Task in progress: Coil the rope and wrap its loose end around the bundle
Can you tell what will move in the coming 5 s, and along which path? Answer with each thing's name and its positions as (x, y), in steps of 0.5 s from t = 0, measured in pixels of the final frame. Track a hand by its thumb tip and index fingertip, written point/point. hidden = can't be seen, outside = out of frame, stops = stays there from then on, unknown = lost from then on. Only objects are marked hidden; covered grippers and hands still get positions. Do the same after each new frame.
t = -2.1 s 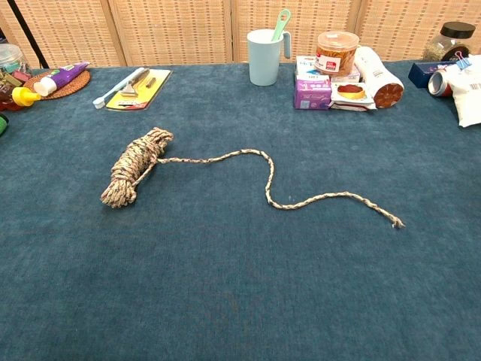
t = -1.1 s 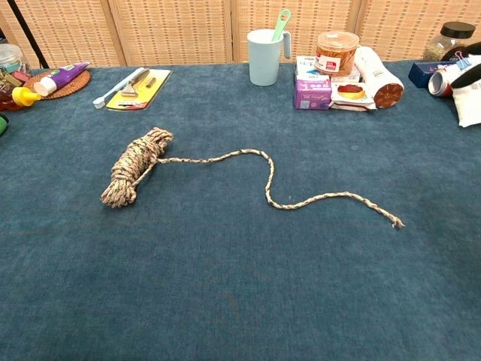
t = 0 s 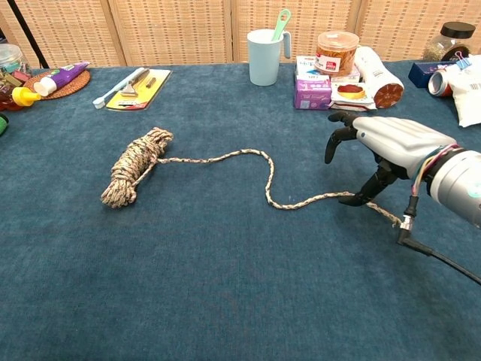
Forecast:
left robot hand: outside outside outside outside outside outside outside outside (69, 146)/(92, 53) (140, 167)/(161, 83) (161, 185)/(177, 105)
right robot hand: (340, 200)/(328, 162) (341, 203)/(334, 180) (341, 194)/(337, 185) (340, 196)/(337, 189) (342, 198)/(338, 193) (342, 197)/(340, 192) (347, 188)/(346, 182) (367, 165)/(366, 159) (375, 160)/(375, 154) (379, 156)/(379, 150) (384, 151)/(384, 145)

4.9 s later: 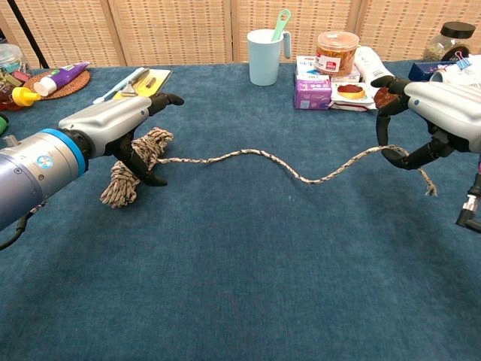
beige braided rope bundle: (192, 165) (192, 164) (184, 156) (183, 156) (183, 156) (183, 156) (187, 150) (188, 140) (200, 119) (216, 104) (213, 111)
left robot hand: (165, 183)/(182, 102) (144, 190)/(158, 114) (115, 175)/(128, 102) (104, 187)/(117, 123) (113, 183)/(120, 115) (109, 176)/(116, 141) (108, 159)/(115, 130) (108, 147)/(114, 119) (120, 125)/(127, 95) (142, 112)/(153, 83) (154, 127)/(168, 98)
right robot hand: (384, 151)/(383, 145) (385, 149)/(385, 143) (389, 146)/(389, 140) (392, 144)/(392, 138) (395, 145)/(395, 139) (392, 145)/(392, 138) (392, 140)/(392, 134) (397, 125)/(397, 119) (400, 79)/(400, 73) (401, 27)/(401, 19) outside

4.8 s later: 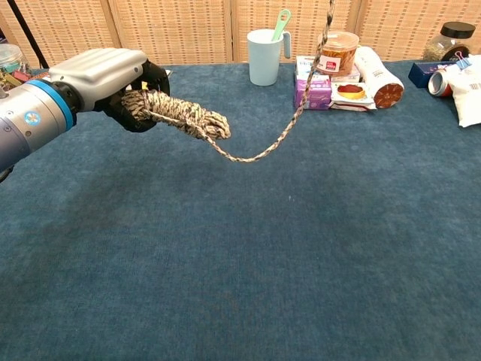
beige braided rope bundle: (216, 108) (208, 116) (207, 122) (224, 113) (259, 64) (285, 30) (300, 37) (307, 52) (319, 68) (312, 76) (284, 49)
left robot hand: (154, 122)/(166, 93) (155, 134)/(171, 106) (162, 143)/(181, 113) (184, 137)/(203, 101) (219, 86)/(224, 43) (244, 34)/(234, 0) (248, 12)/(238, 0) (241, 4)/(233, 0) (233, 0)/(226, 0) (230, 3)/(225, 0) (239, 27)/(235, 0)
right robot hand: outside outside outside outside outside (317, 73)/(317, 67) (318, 100)/(317, 93) (335, 122)/(332, 115) (359, 159)/(357, 153) (367, 188)/(365, 182) (358, 191)/(355, 184)

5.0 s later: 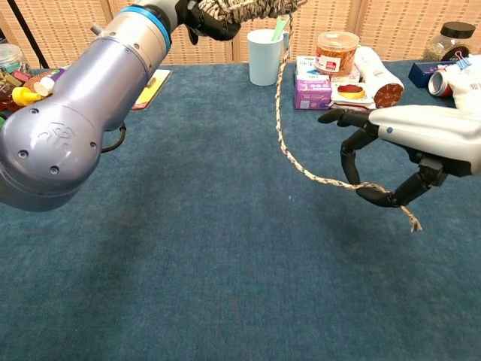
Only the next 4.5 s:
beige braided rope bundle: (284, 49) (287, 82) (292, 99) (282, 109) (276, 122) (277, 127) (285, 93) (294, 43) (296, 22) (292, 20)
left robot hand: (239, 27)/(235, 0) (252, 86)/(252, 51) (267, 118)/(275, 85) (257, 128)/(269, 97) (250, 141)/(265, 112) (249, 144)/(266, 115) (253, 112)/(266, 76) (260, 63)/(261, 21) (263, 37)/(257, 0) (263, 28)/(256, 0)
right robot hand: (358, 191)/(355, 184) (316, 99)/(313, 90) (265, 27)/(265, 19) outside outside outside (319, 27)/(317, 23) (329, 86)/(327, 79) (339, 127)/(338, 121) (348, 144)/(346, 138)

